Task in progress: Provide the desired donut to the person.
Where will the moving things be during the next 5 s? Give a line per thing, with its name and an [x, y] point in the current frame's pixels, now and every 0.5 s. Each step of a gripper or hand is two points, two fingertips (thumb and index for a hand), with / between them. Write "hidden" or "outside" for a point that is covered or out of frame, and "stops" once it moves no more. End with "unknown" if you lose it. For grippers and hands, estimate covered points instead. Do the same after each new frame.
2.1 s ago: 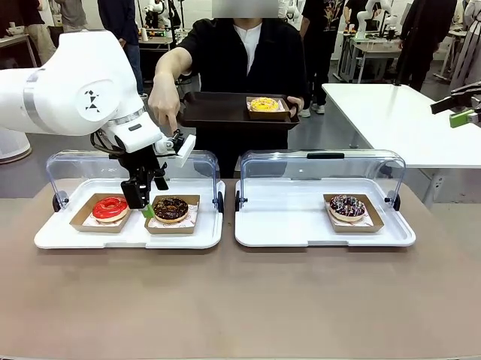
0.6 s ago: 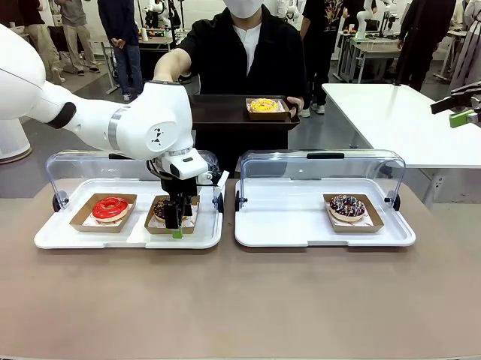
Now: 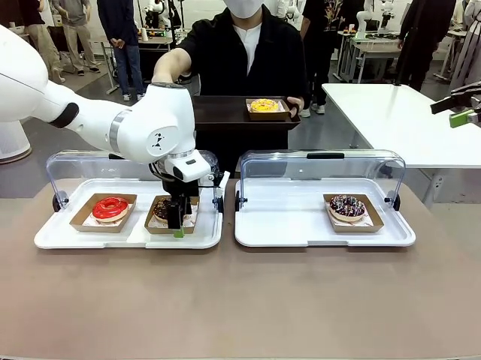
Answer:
chocolate donut in cardboard box: [172, 213] [172, 213] [172, 213] [172, 212] [171, 210] [164, 211] [140, 205] [139, 155] [137, 105] [137, 85] [138, 86]
hand on the left: [174, 120]/[173, 141] [175, 120]/[174, 141] [177, 120]/[175, 141] [177, 120]/[175, 141] [176, 120]/[175, 141] [176, 116]/[173, 137] [178, 107]/[173, 128] [180, 103]/[175, 122] [181, 100]/[176, 116] [180, 100]/[174, 116] [176, 104]/[171, 119]
robot's left gripper: [179, 237]/[187, 216] [182, 238]/[189, 216] [183, 238]/[187, 222] [185, 234]/[188, 225] [185, 229]/[185, 229] [181, 228]/[181, 228] [141, 225]/[142, 225] [119, 161]/[119, 160] [143, 95]/[143, 94] [152, 91]/[153, 91] [153, 91]/[153, 91]

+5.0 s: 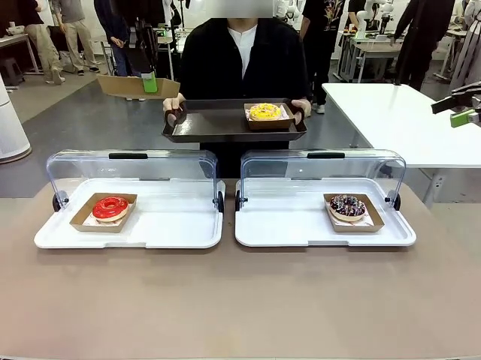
chocolate donut in cardboard box: [138, 86] [138, 86] [142, 88] [160, 97] [179, 107] [193, 115] [191, 119] [191, 120] stops
dark serving tray with handles: [234, 121] [231, 131] [228, 133] [227, 132] [226, 131] [225, 130] stops
yellow donut in cardboard box: [268, 115] [269, 126] [267, 128] [266, 127] [265, 125] [264, 125] stops
hand on the left: [176, 104]/[171, 119] [166, 112]/[159, 125] [164, 113]/[157, 126] [163, 113]/[156, 126] [162, 112]/[156, 125] stops
hand on the right: [293, 102]/[296, 121] [297, 111]/[302, 133] [297, 113]/[299, 136] [295, 112]/[298, 134] [293, 112]/[297, 133] [291, 111]/[296, 132] [290, 112]/[295, 134] stops
robot's left gripper: [153, 91]/[153, 91] [153, 91]/[153, 91] [153, 91]/[153, 91] [177, 96]/[177, 96] [208, 112]/[208, 111] [208, 121]/[208, 121] [208, 126]/[208, 126] [208, 128]/[208, 128] [206, 130]/[208, 122] [206, 129]/[207, 119] [206, 127]/[208, 117]

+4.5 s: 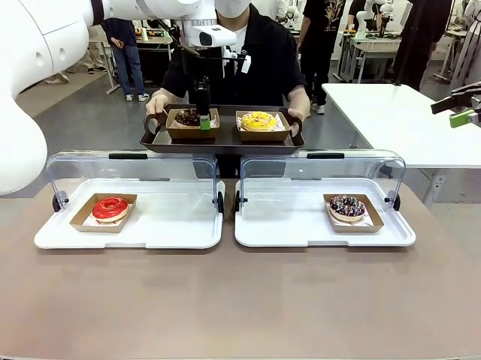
chocolate donut in cardboard box: [193, 122] [192, 123] [192, 123] [198, 118] [204, 113] [227, 107] [273, 100] [318, 96] [367, 98] [400, 105] [412, 118]
dark serving tray with handles: [222, 129] [222, 129] [222, 129] [227, 124] [233, 119] [253, 111] [294, 101] [330, 95] [368, 95] [397, 102] [405, 114]
yellow donut in cardboard box: [262, 124] [261, 125] [260, 124] [263, 119] [266, 113] [282, 106] [316, 94] [339, 87] [363, 85] [386, 92] [395, 105]
hand on the left: [159, 110]/[154, 124] [158, 111]/[153, 124] [159, 111]/[154, 124] [165, 108]/[161, 120] [171, 104]/[167, 116] [193, 101]/[192, 112] [239, 99]/[242, 108] [291, 100]/[297, 107] [353, 106]/[359, 111] [397, 115]/[396, 120] [411, 127]/[409, 133]
hand on the right: [289, 111]/[293, 133] [287, 111]/[291, 133] [286, 110]/[291, 132] [286, 106]/[293, 126] [287, 102]/[295, 120] [296, 94]/[303, 109] [317, 82]/[321, 91] [326, 76]/[330, 80] [339, 78]/[341, 81] [361, 85]/[356, 94] [373, 97]/[367, 103]
robot's left gripper: [206, 129]/[207, 119] [206, 127]/[208, 117] [194, 101]/[202, 89] [157, 114]/[168, 97] [122, 143]/[134, 122] [120, 140]/[132, 119] [121, 140]/[132, 119] [121, 141]/[132, 119] [120, 140]/[132, 119] [58, 134]/[83, 116] outside/[12, 132]

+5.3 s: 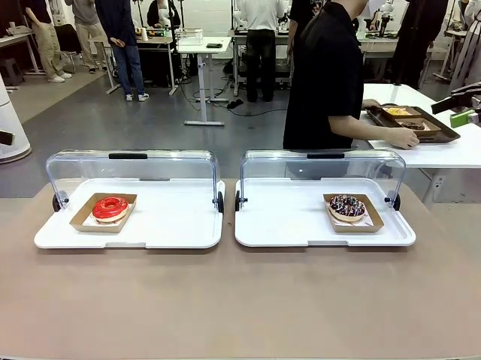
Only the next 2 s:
robot's left gripper: outside/[14, 141] outside/[9, 152] outside/[17, 151] outside/[13, 153] outside/[14, 154]

